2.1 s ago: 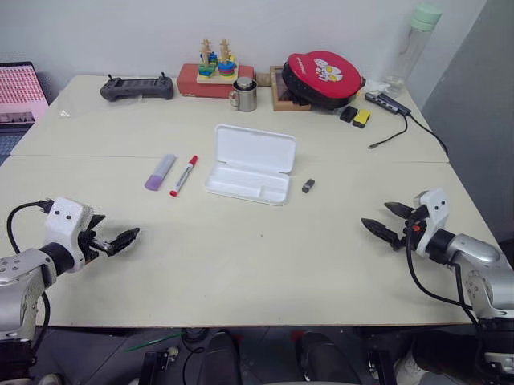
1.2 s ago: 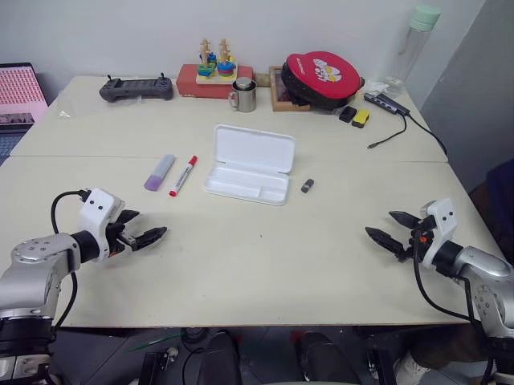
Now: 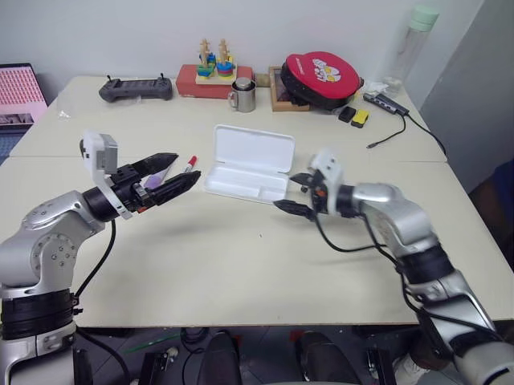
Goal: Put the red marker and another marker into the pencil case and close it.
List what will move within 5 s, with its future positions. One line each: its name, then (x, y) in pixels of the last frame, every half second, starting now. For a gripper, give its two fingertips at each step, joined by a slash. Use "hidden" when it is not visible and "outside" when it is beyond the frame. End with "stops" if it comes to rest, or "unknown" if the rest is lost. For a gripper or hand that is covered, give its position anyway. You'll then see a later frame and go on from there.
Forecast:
white pencil case: (251, 164) (251, 164) (251, 168) (258, 174) (250, 188) stops
red marker: (186, 176) (186, 176) (186, 176) (186, 176) (186, 176) (186, 176) (186, 176) (186, 176) (186, 176) (189, 174) (218, 162)
left gripper: (179, 155)/(201, 172) (186, 157)/(209, 174) (184, 154)/(207, 170) (185, 156)/(208, 172) (153, 152)/(181, 163) (146, 149)/(176, 157) (163, 156)/(193, 165) (180, 164)/(210, 173) (182, 172)/(210, 180) (184, 176)/(203, 181) (211, 166)/(221, 171)
right gripper: (289, 178)/(273, 203) (269, 194)/(256, 218) (268, 197)/(263, 207) (267, 208)/(265, 213) (262, 218)/(260, 231) (261, 202)/(256, 222) (265, 178)/(253, 202) (268, 153)/(250, 183) (270, 149)/(250, 179) (271, 147)/(251, 178) (290, 146)/(268, 176)

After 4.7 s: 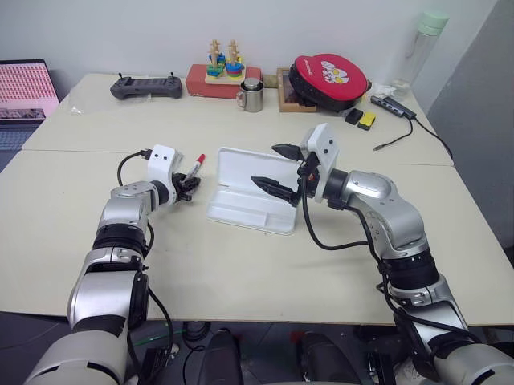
red marker: (191, 172) (236, 155) (281, 138) (266, 190) (248, 201) stops
purple highlighter marker: (161, 172) hidden hidden hidden (161, 172) (161, 172) (166, 171) (168, 170) (169, 169) (210, 94) (224, 115)
left gripper: (186, 177)/(199, 180) (228, 159)/(235, 165) (270, 141)/(271, 149) (257, 186)/(259, 198) (247, 195)/(247, 212) (184, 109)/(210, 122) (147, 152)/(179, 154) (149, 175)/(180, 176) (158, 175)/(177, 178) (197, 109)/(210, 115) (211, 125)/(219, 135)
right gripper: (271, 147)/(251, 177) (303, 145)/(280, 175) (334, 143)/(310, 172) (333, 152)/(308, 181) (330, 158)/(304, 188) (305, 143)/(282, 174) (277, 142)/(257, 175) (272, 142)/(253, 176) (275, 141)/(256, 176) (302, 132)/(281, 167) (312, 134)/(290, 167)

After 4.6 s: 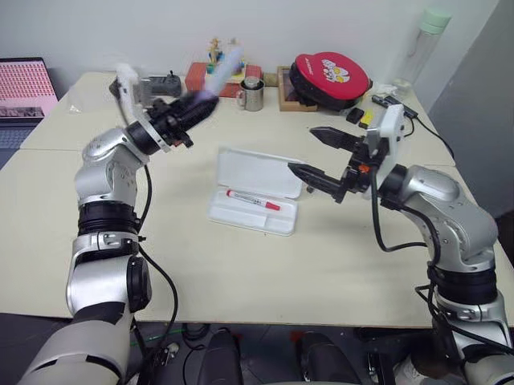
purple highlighter marker: (220, 75) (225, 126) (230, 176) (234, 216) stops
small dark gray eraser: (308, 185) (308, 185) (308, 185) (308, 185) (308, 185) (308, 185) (308, 185) (312, 183) (324, 170) (307, 185) (282, 208)
left gripper: (206, 92)/(218, 99) (212, 133)/(219, 143) (218, 174)/(220, 187) (222, 206)/(221, 222) (238, 185)/(236, 214) (257, 147)/(264, 177) (269, 141)/(279, 171) (273, 143)/(284, 174) (275, 144)/(284, 175) (259, 158)/(266, 190) (240, 176)/(244, 208)
right gripper: (309, 130)/(288, 164) (313, 135)/(291, 168) (317, 139)/(294, 172) (320, 143)/(297, 175) (322, 157)/(298, 183) (323, 169)/(305, 184) (314, 175)/(302, 189) (314, 180)/(308, 188) (326, 170)/(322, 175) (310, 184)/(306, 189) (285, 206)/(282, 212)

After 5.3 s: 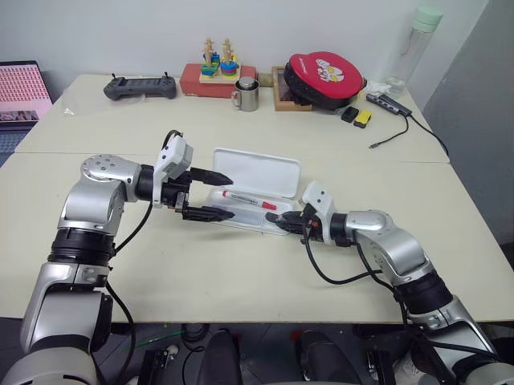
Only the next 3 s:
white pencil case: (251, 191) (251, 191) (251, 191) (249, 196) (245, 206) (245, 211) (246, 211)
left gripper: (234, 182)/(235, 215) (231, 162)/(236, 192) (229, 142)/(237, 168) (220, 145)/(230, 172) (215, 164)/(223, 192) (204, 172)/(216, 196) (179, 152)/(204, 163)
right gripper: (276, 216)/(274, 222) (294, 185)/(292, 190) (312, 154)/(310, 157) (291, 163)/(289, 166) (270, 190)/(269, 193) (285, 208)/(279, 213) (338, 191)/(323, 201)

